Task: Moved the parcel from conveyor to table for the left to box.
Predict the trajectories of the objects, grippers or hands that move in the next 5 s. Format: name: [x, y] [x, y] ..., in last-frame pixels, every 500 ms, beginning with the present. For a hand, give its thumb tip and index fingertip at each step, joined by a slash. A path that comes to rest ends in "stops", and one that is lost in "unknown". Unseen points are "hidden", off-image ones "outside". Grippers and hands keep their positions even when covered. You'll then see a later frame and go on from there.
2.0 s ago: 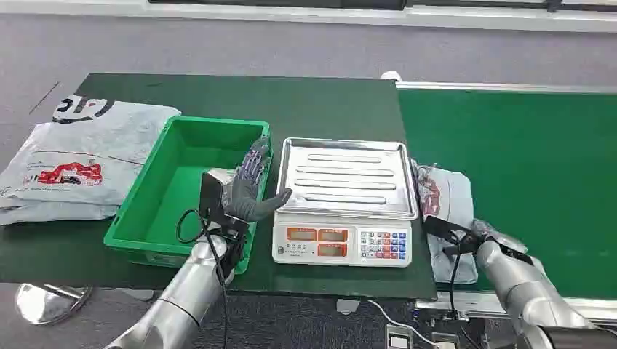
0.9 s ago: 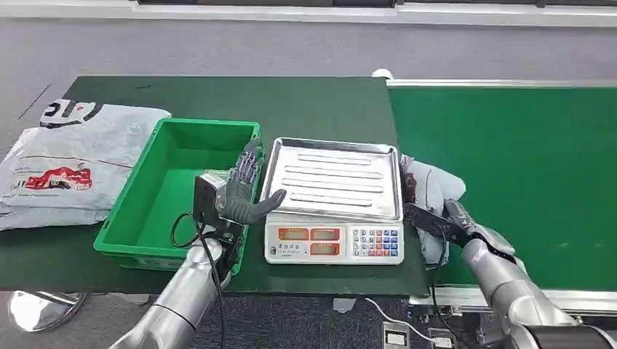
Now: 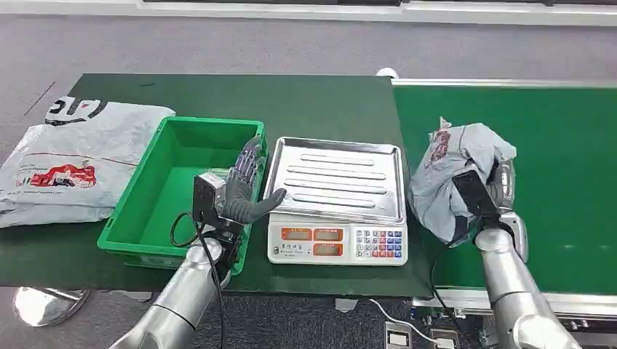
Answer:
small grey mailer parcel: [457, 179] [457, 148] [397, 147] [364, 182] [358, 190] [360, 191] [362, 193] [362, 194] [364, 194] [366, 195] [369, 197]
grey mailer parcel with red print: hidden hidden hidden hidden [611, 188] [609, 191] [608, 194] [606, 197] [603, 201] [601, 206] [599, 211]
left robot hand: [284, 191]/[258, 138] [290, 193]/[264, 140] [292, 193]/[267, 139] [295, 191]/[271, 137] [297, 190]/[273, 137] [298, 188]/[274, 136] [299, 187]/[274, 135] [299, 186]/[274, 134] [302, 182]/[274, 126] [333, 191]/[309, 133] [383, 240]/[373, 201]
right robot hand: [470, 166]/[499, 157] [477, 134]/[509, 128] [420, 123]/[447, 114] [359, 171]/[375, 159] [356, 180]/[376, 165] [363, 177]/[389, 148] [371, 175]/[401, 132] [382, 174]/[417, 121] [418, 182]/[466, 129] [462, 191]/[523, 149] [459, 210]/[519, 176]

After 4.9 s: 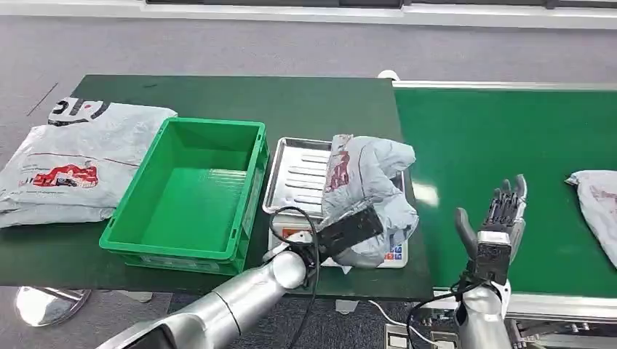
small grey mailer parcel: [369, 198] [369, 197] [366, 196] [361, 194] [358, 197] [357, 197] [357, 197] [359, 190] [361, 184] [358, 190] [258, 161]
grey mailer parcel with red print: [600, 210] [596, 215] [593, 219] [591, 224] [587, 228] [582, 230] [577, 231] [571, 231] [566, 231] [560, 231] [554, 230]
left robot hand: [384, 234]/[371, 200] [381, 263]/[380, 209] [367, 243]/[367, 200] [345, 191]/[340, 179] [305, 159]/[310, 157] [330, 180]/[327, 149] [361, 198]/[353, 169] [356, 202]/[349, 183] [351, 207]/[344, 197] [335, 188]/[331, 171] [222, 140]/[206, 113]
right robot hand: [460, 209]/[521, 175] [456, 211]/[514, 178] [448, 216]/[498, 181] [439, 222]/[475, 184] [437, 221]/[469, 183] [437, 221]/[470, 184] [435, 222]/[468, 185] [433, 223]/[466, 186] [431, 224]/[464, 187] [434, 226]/[469, 190] [443, 225]/[480, 191]

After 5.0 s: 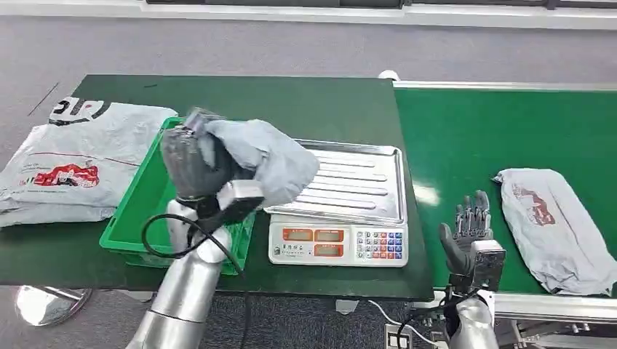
small grey mailer parcel: [258, 161] [208, 166] [171, 173] [190, 187] [204, 199] stops
grey mailer parcel with red print: [554, 230] [547, 230] [540, 230] [531, 230] [522, 229] [512, 229] [502, 228] [494, 228] [487, 228] [470, 212] [513, 165]
flat white mailer with red print: hidden hidden hidden hidden hidden hidden [616, 175] [614, 180] [611, 187] [608, 192] [606, 197]
left robot hand: [222, 140]/[206, 113] [183, 147]/[166, 124] [160, 153]/[141, 132] [205, 159]/[178, 130] [239, 164]/[208, 129] [235, 164]/[214, 127] [231, 164]/[220, 125] [229, 162]/[224, 124] [230, 164]/[225, 125] [227, 169]/[220, 131] [228, 171]/[221, 135]
right robot hand: [443, 225]/[480, 191] [446, 229]/[483, 195] [448, 231]/[485, 196] [449, 224]/[488, 190] [454, 220]/[494, 186] [473, 223]/[514, 196] [493, 227]/[535, 206] [507, 252]/[551, 237] [508, 256]/[537, 244] [502, 232]/[519, 212] [547, 200]/[571, 187]

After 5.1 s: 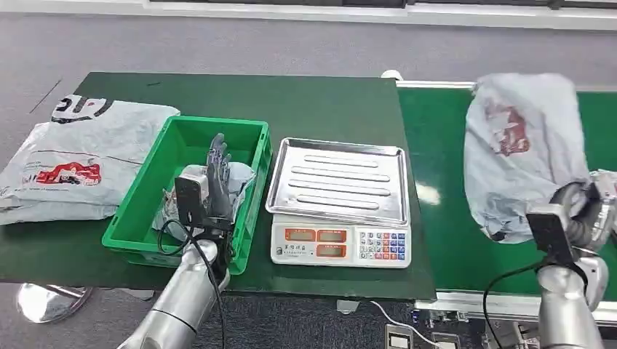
grey mailer parcel with red print: [525, 154] [405, 162] [373, 189] [349, 199] [340, 200] [341, 199] [341, 200] [343, 202] [347, 203] stops
flat white mailer with red print: [605, 198] [603, 206] [599, 214] [596, 220] [592, 223] [588, 225] [584, 226] [579, 228] [575, 228] [568, 228] [562, 228]
left robot hand: [228, 172]/[222, 135] [232, 166]/[228, 130] [256, 170]/[231, 132] [270, 181]/[234, 135] [271, 181]/[234, 136] [269, 180]/[232, 136] [268, 183]/[233, 137] [270, 181]/[232, 139] [270, 182]/[233, 138] [286, 175]/[242, 117] [352, 184]/[321, 115]
right robot hand: [559, 193]/[585, 182] [469, 172]/[481, 151] [415, 195]/[421, 176] [391, 200]/[387, 172] [381, 202]/[396, 148] [386, 196]/[408, 143] [388, 195]/[409, 160] [393, 201]/[408, 149] [402, 188]/[447, 130] [471, 205]/[529, 174] [469, 207]/[535, 180]

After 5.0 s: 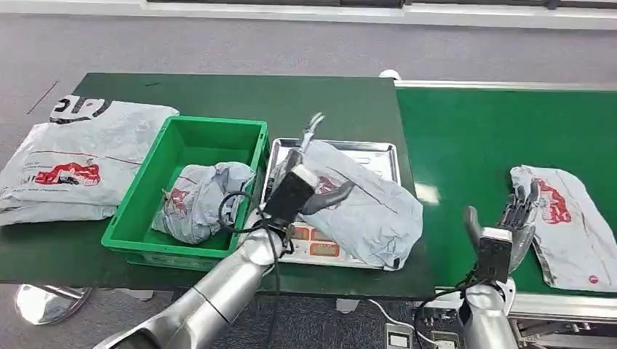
grey mailer parcel with red print: [348, 204] [347, 202] [338, 201] [337, 200] [338, 200] [341, 188] [345, 176] [294, 130] [242, 111] [222, 119] [222, 140]
flat white mailer with red print: [562, 228] [556, 228] [549, 228] [542, 228] [535, 228] [527, 228] [518, 228] [510, 228] [502, 227] [493, 226] [484, 226]
left robot hand: [352, 184]/[321, 115] [388, 262]/[390, 216] [384, 246]/[371, 198] [379, 208]/[367, 127] [370, 214]/[357, 175] [355, 200]/[343, 162] [340, 186]/[329, 149] [276, 160]/[259, 121] [227, 145]/[203, 107] [219, 144]/[193, 110] [233, 151]/[209, 122]
right robot hand: [469, 207]/[535, 180] [450, 213]/[508, 189] [442, 211]/[496, 185] [443, 205]/[498, 184] [443, 207]/[496, 185] [446, 209]/[498, 186] [448, 210]/[499, 186] [453, 215]/[505, 193] [454, 216]/[507, 195] [458, 217]/[511, 196] [463, 218]/[519, 197]

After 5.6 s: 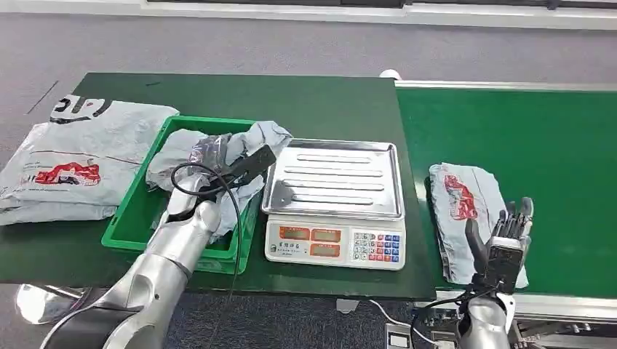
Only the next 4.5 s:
grey mailer parcel with red print: [222, 164] [243, 167] [260, 169] [260, 169] [260, 168] [259, 168] [257, 167] [255, 166] stops
flat white mailer with red print: [473, 226] [465, 225] [457, 225] [453, 225] [449, 224] [445, 223] [441, 223] stops
left robot hand: [251, 159]/[228, 136] [258, 147]/[236, 108] [268, 140]/[255, 88] [293, 150]/[315, 97] [305, 158]/[330, 108] [284, 154]/[277, 117] [262, 150]/[223, 126] [256, 154]/[216, 131] [250, 157]/[209, 135] [247, 159]/[204, 138]
right robot hand: [470, 220]/[527, 199] [485, 232]/[542, 217] [498, 244]/[557, 235] [497, 264]/[553, 254] [477, 273]/[519, 254] [454, 255]/[483, 232] [430, 238]/[446, 210] [429, 234]/[444, 209] [428, 231]/[441, 209] [427, 228]/[440, 208]

